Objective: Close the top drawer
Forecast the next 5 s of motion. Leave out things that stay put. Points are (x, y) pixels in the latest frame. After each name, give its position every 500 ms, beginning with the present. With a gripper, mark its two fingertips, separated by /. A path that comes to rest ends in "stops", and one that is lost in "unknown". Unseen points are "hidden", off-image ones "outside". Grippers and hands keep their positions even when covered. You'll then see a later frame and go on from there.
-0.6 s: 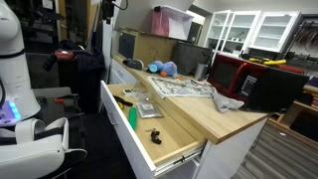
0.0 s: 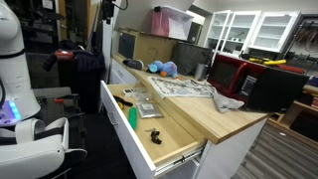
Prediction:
white drawer with wooden interior: (143, 127) (143, 127) (143, 127) (143, 127) (143, 127) (143, 127) (143, 127) (143, 127) (143, 127) (151, 126) (160, 124)
gripper: (109, 24)/(105, 20) (111, 28)/(108, 24) (109, 48)/(110, 45) (104, 57)/(107, 55) (111, 67)/(113, 63) (115, 89)/(119, 82) (110, 108)/(115, 100) (104, 127)/(109, 120) (118, 127)/(118, 127) (133, 127)/(133, 127) (149, 125)/(149, 125)

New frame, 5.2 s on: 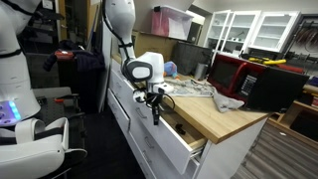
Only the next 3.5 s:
white drawer with wooden interior: (163, 123) (168, 120) stops
gripper: (156, 124)/(156, 124) (170, 117)/(170, 117) (163, 112)/(163, 112) (139, 93)/(139, 93) (128, 65)/(128, 65) (121, 56)/(121, 56) (119, 51)/(119, 51) (115, 47)/(115, 46)

